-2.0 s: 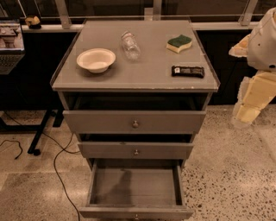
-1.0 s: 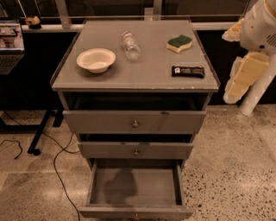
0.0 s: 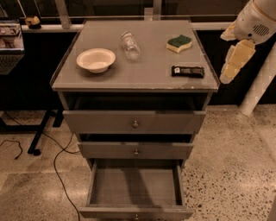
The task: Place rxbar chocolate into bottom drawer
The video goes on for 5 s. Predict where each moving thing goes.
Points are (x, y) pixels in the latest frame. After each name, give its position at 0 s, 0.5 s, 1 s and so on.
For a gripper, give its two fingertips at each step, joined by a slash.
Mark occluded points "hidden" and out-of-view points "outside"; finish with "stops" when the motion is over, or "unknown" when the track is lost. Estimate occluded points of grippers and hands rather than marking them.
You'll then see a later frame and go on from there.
robot gripper with yellow fingers: (224, 81)/(221, 37) (222, 80)/(223, 36) (222, 79)/(225, 38) (218, 79)/(222, 41) (211, 77)/(216, 40) (205, 75)/(212, 40) (201, 76)/(208, 41) (196, 78)/(202, 45) (194, 79)/(201, 47) (195, 81)/(203, 50) (196, 84)/(204, 53)

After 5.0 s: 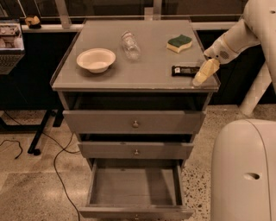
black rxbar chocolate bar: (188, 72) (188, 72) (187, 72) (186, 72) (186, 72) (186, 73) (187, 75) (195, 78) (205, 82) (211, 87) (212, 82)
robot gripper with yellow fingers: (196, 84)/(204, 53) (195, 83)/(203, 56) (194, 81)/(199, 62) (193, 78)/(196, 68) (193, 77)/(196, 68) (193, 78)/(197, 68) (195, 79)/(198, 69) (203, 80)/(205, 69) (215, 83)/(214, 72) (221, 81)/(219, 73) (222, 77)/(221, 68)

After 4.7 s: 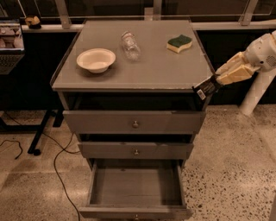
black rxbar chocolate bar: (210, 86) (213, 80) (211, 88) (201, 109) (181, 143) (179, 149) (177, 163) (173, 175) (171, 178) (169, 178) (161, 180)
robot gripper with yellow fingers: (219, 81)/(217, 72) (224, 75)/(224, 66) (221, 84)/(222, 75) (210, 107)/(211, 98) (188, 140)/(189, 133) (186, 146)/(187, 139) (183, 161)/(185, 155) (179, 173)/(181, 168) (177, 176)/(179, 171) (174, 177)/(176, 172) (166, 179)/(168, 174)

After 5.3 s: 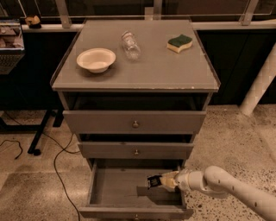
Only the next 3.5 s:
black rxbar chocolate bar: (156, 181) (154, 182) (152, 183) (150, 185) (151, 187) (151, 187) (152, 187) (156, 192)
robot gripper with yellow fingers: (160, 180)/(162, 175) (157, 181)/(159, 177) (154, 182)/(156, 178) (152, 183)/(154, 179) (153, 186)/(155, 182) (152, 185)/(154, 182) (152, 186)/(154, 182) (147, 192)/(159, 181)

